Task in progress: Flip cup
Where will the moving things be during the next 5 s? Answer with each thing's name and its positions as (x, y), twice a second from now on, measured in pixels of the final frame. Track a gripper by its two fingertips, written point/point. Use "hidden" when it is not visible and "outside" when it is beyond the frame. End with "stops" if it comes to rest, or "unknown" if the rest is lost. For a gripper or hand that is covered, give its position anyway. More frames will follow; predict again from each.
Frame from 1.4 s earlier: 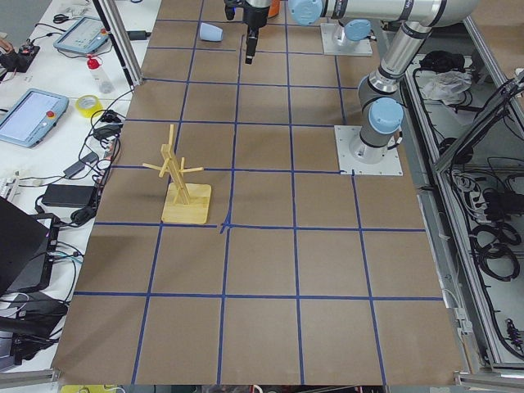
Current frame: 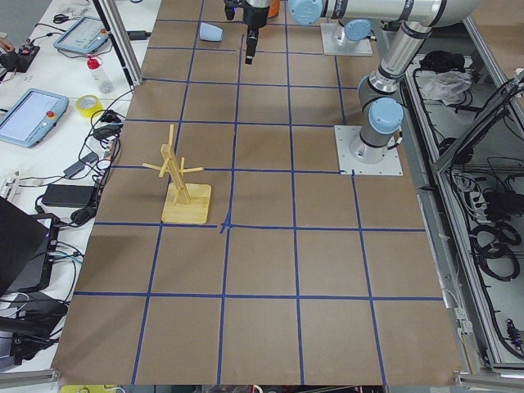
light blue cup: (210, 33) (210, 33) (210, 33) (210, 33) (210, 33) (210, 33) (211, 37) (213, 49) (214, 61) (218, 72) (223, 82)
left gripper: outside outside outside (220, 19)/(220, 14) (216, 26)/(216, 20) (211, 33)/(212, 26) (208, 41)/(211, 35) (209, 49)/(217, 48) (209, 57)/(223, 61) (212, 67)/(228, 71) (216, 78)/(233, 80)

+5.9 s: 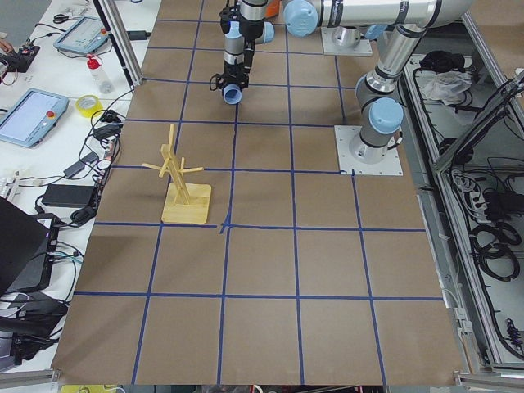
light blue cup: (232, 93) (231, 95) (231, 95) (232, 97) hidden hidden hidden hidden hidden (190, 122) (191, 126)
left gripper: (224, 89)/(241, 89) (223, 90)/(240, 90) (222, 77)/(238, 78) (220, 32)/(233, 39) outside outside outside outside outside outside outside
right gripper: (246, 74)/(248, 69) (237, 86)/(239, 80) (234, 89)/(235, 84) (230, 97)/(232, 92) (229, 99)/(231, 94) (230, 98)/(231, 92) (230, 96)/(231, 91) (225, 98)/(226, 93) (207, 108)/(210, 104) (189, 117)/(193, 115) (191, 115)/(199, 107)

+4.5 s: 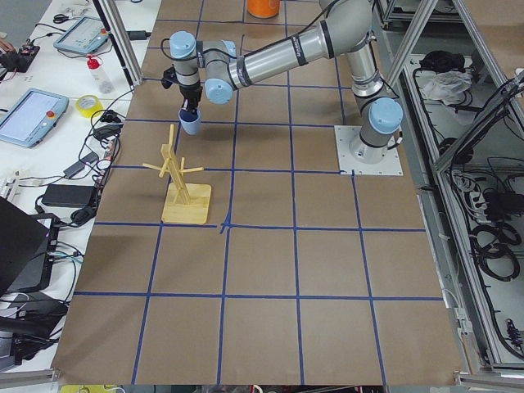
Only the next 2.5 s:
right gripper: (188, 118)/(192, 115) (192, 115)/(200, 107) (195, 111)/(207, 99) (210, 94)/(219, 83) (229, 71)/(233, 64) (239, 59)/(240, 54)

